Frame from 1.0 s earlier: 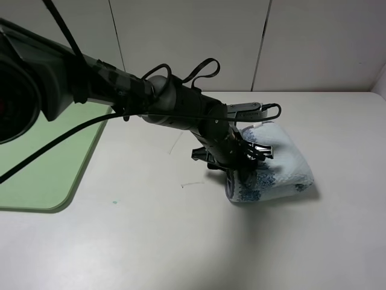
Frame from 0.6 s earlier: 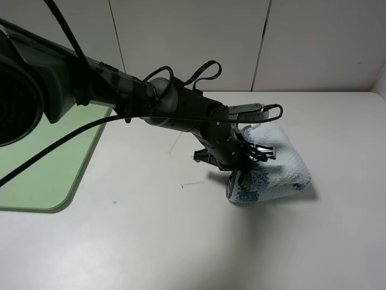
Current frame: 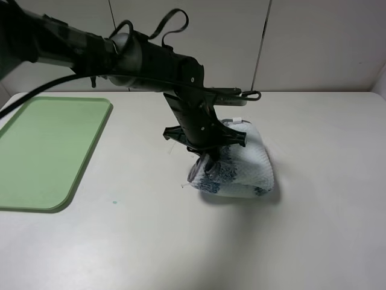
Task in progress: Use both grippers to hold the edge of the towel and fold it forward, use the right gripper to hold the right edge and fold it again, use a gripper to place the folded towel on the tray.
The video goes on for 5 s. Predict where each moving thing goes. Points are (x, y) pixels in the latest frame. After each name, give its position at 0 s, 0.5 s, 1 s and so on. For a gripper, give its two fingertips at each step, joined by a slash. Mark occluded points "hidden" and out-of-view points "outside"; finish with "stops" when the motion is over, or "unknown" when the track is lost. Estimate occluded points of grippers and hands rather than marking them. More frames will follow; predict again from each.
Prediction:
blue and white towel: (234, 161) (181, 147) (128, 133) (95, 117) (71, 106) (66, 120) (64, 126) stops
left gripper: (209, 167)/(215, 163) (162, 148)/(168, 144) (114, 128)/(121, 125) (79, 113)/(86, 111) (50, 104)/(60, 101) (31, 114)/(64, 109) outside outside outside outside outside

